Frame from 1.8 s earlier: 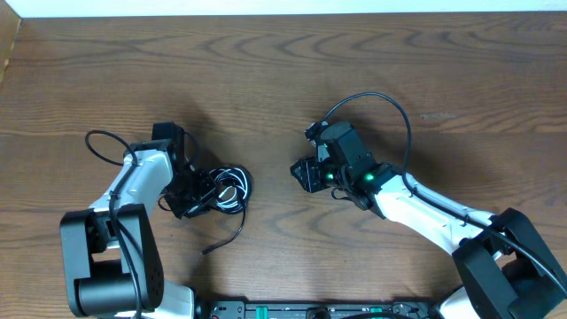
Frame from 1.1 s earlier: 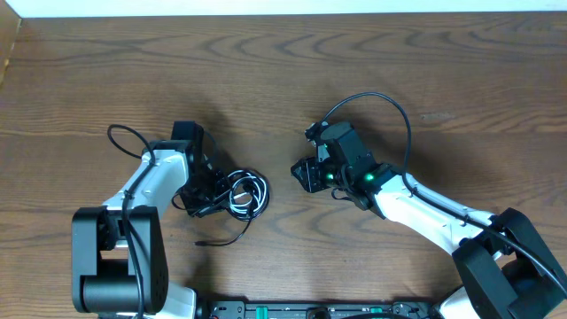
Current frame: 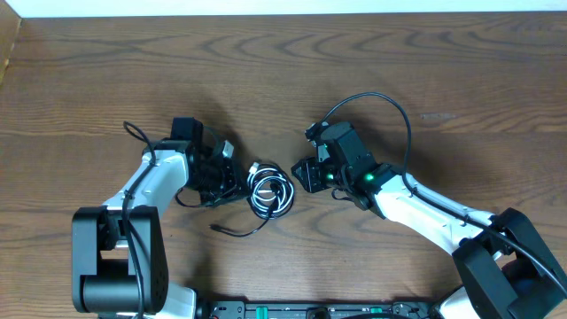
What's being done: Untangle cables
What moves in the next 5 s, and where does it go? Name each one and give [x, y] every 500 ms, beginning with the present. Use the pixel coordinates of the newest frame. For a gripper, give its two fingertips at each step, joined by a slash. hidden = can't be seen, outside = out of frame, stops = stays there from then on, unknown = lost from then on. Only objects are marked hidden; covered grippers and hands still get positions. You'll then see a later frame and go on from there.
black cable: [268, 196] [270, 191] [274, 191] [274, 191] [275, 192] [276, 186] [276, 177] [276, 183] [284, 186] [290, 188] [290, 188]
white cable: [269, 189] [272, 183] [276, 183] [277, 185] [278, 186] [279, 181] [281, 170] [280, 178] [286, 182] [291, 184] [291, 184]
robot's left gripper: [250, 193]/[251, 192] [244, 186]/[252, 182] [245, 190]/[254, 187] [257, 195]/[271, 193] [257, 201]/[271, 198] [266, 199]/[268, 199] [269, 171]/[270, 171] [240, 176]/[259, 173] [250, 175]/[271, 173] [247, 187]/[271, 182] [284, 169]/[314, 166]
robot's right gripper: [293, 170]/[304, 167] [297, 176]/[313, 173] [300, 178]/[313, 178] [304, 191]/[314, 191] [298, 192]/[309, 192] [297, 191]/[297, 191] [287, 176]/[287, 176] [283, 178]/[283, 178] [283, 184]/[297, 179] [327, 164]/[348, 165] [343, 165]/[364, 169]

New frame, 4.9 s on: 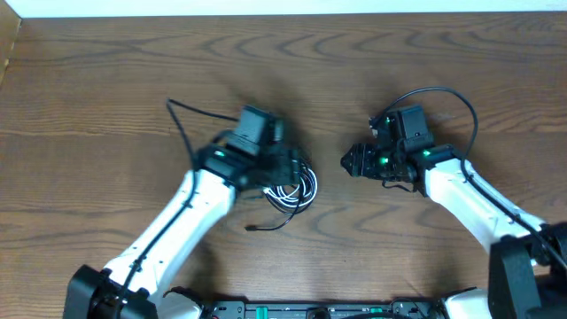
black cable: [290, 188] [292, 187] [293, 186] [294, 173] [282, 173] [309, 171] [311, 171] [292, 178] [298, 186] [297, 186] [286, 188]
white cable: [291, 184] [294, 184] [296, 183] [299, 170] [291, 167] [314, 170] [307, 174] [290, 176] [312, 177] [312, 178] [299, 184]
robot's left gripper: [272, 172]/[301, 169] [298, 170]/[327, 163] [304, 173]/[319, 169] [309, 161]/[310, 161] [294, 160]/[295, 160] [324, 174]/[325, 174] [263, 163]/[264, 163] [198, 172]/[207, 167] [232, 182]/[251, 176] [269, 174]/[295, 174] [282, 179]/[309, 175]
robot's right gripper: [343, 161]/[364, 165] [339, 167]/[359, 173] [337, 166]/[357, 172] [331, 166]/[349, 170] [319, 166]/[327, 165] [315, 175]/[332, 175] [330, 169]/[354, 175] [335, 166]/[356, 171] [330, 165]/[340, 166] [329, 169]/[338, 170] [300, 191]/[307, 187]

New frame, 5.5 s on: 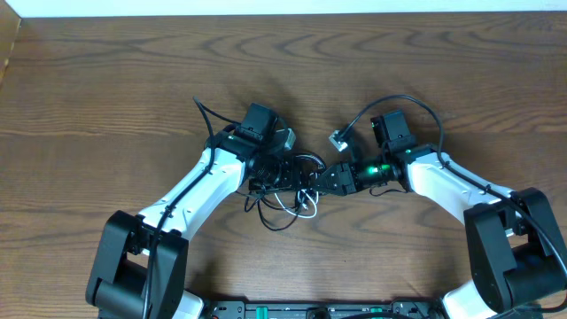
black cable: [284, 191] [291, 191] [291, 191] [289, 193] [290, 192] [291, 186] [289, 185] [293, 193] [294, 199] stops
white cable: [298, 188] [303, 188] [303, 190] [299, 189] [300, 188] [300, 184] [292, 177] [291, 181] [297, 177] stops
robot's left gripper: [290, 186]/[308, 185] [290, 187]/[311, 186] [306, 200]/[326, 202] [307, 205]/[309, 206] [310, 185]/[311, 185] [265, 178]/[267, 178] [230, 172]/[232, 172] [223, 184]/[227, 183] [244, 195]/[272, 193] [259, 181]/[286, 179] [269, 194]/[295, 192]
robot's right gripper: [313, 185]/[320, 184] [329, 177]/[343, 179] [328, 183]/[341, 183] [331, 182]/[341, 182] [322, 182]/[338, 181] [336, 179]/[353, 181] [350, 178]/[366, 181] [354, 176]/[371, 180] [343, 173]/[351, 175] [329, 175]/[349, 175] [320, 184]/[344, 181]

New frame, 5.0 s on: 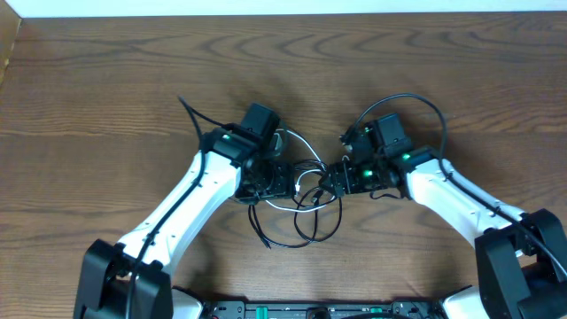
black cable: [297, 202] [297, 202] [298, 202] [298, 203] [298, 207] [298, 208] [294, 211] [291, 213] [293, 214] [297, 220] [301, 220]
white cable: [298, 178] [296, 178] [295, 177] [297, 179] [304, 183] [307, 186] [299, 185] [293, 185] [293, 185] [299, 191] [305, 191]
robot's left gripper: [269, 194]/[295, 192] [257, 198]/[283, 194] [234, 193]/[260, 187] [241, 192]/[266, 186] [259, 193]/[281, 187] [293, 201]/[317, 198] [295, 203]/[320, 199] [290, 192]/[313, 189] [297, 183]/[311, 182] [290, 188]/[304, 187] [302, 193]/[315, 192]
robot's right gripper: [320, 184]/[344, 181] [313, 188]/[340, 184] [308, 170]/[343, 166] [332, 170]/[332, 170] [349, 173]/[361, 174] [348, 185]/[348, 185] [324, 171]/[324, 171] [319, 162]/[319, 162] [319, 162]/[319, 162] [330, 167]/[330, 167] [332, 170]/[348, 168]

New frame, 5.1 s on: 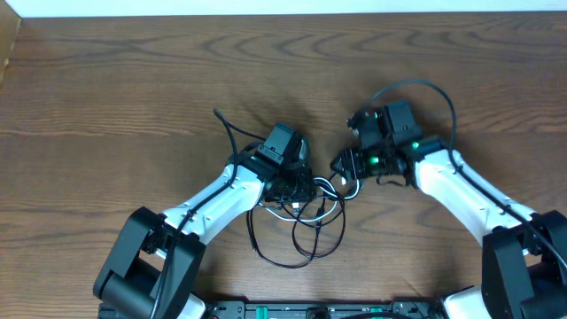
black cable: [302, 220] [303, 221] [303, 220] [302, 217] [300, 215] [301, 213] [306, 210] stops
white cable: [307, 191] [307, 192] [307, 192] [304, 189] [301, 185] [301, 181] [303, 179] [306, 176] stops
robot's left gripper: [304, 194]/[316, 193] [309, 205]/[318, 205] [305, 205]/[313, 205] [294, 202]/[296, 202] [292, 200]/[294, 200] [303, 205]/[304, 205] stops
robot's right gripper: [332, 165]/[348, 162] [327, 159]/[339, 153] [348, 178]/[348, 177] [356, 178]/[356, 178] [340, 168]/[357, 160] [336, 172]/[349, 163] [343, 179]/[359, 166] [343, 168]/[370, 149] [348, 151]/[365, 143] [349, 158]/[357, 155] [349, 169]/[358, 165]

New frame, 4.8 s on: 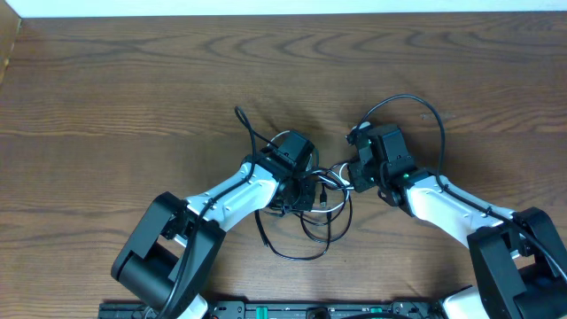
black cable: [309, 209] [310, 212] [315, 208] [320, 200] [325, 194] [329, 188] [332, 187] [331, 200] [328, 210] [323, 204] [317, 199]
white cable: [307, 177] [309, 181] [310, 174] [310, 169] [315, 173] [321, 177] [322, 184] [323, 196] [323, 205] [319, 203] [316, 201]
robot's left gripper: [305, 205]/[306, 206] [311, 202]/[313, 202] [314, 206]/[324, 208] [312, 207]/[320, 208] [303, 204]/[311, 205] [278, 185]/[298, 188] [291, 176]/[313, 190] [312, 187]/[314, 189] [308, 201]/[309, 202] [305, 195]/[306, 196] [287, 175]/[289, 176]
robot's right gripper: [349, 165]/[356, 162] [357, 169]/[359, 168] [350, 157]/[350, 157] [354, 142]/[354, 142] [382, 121]/[382, 121] [374, 125]/[374, 125] [348, 144]/[348, 144] [342, 154]/[342, 154] [369, 142]/[369, 142] [387, 152]/[387, 152] [399, 155]/[410, 158]

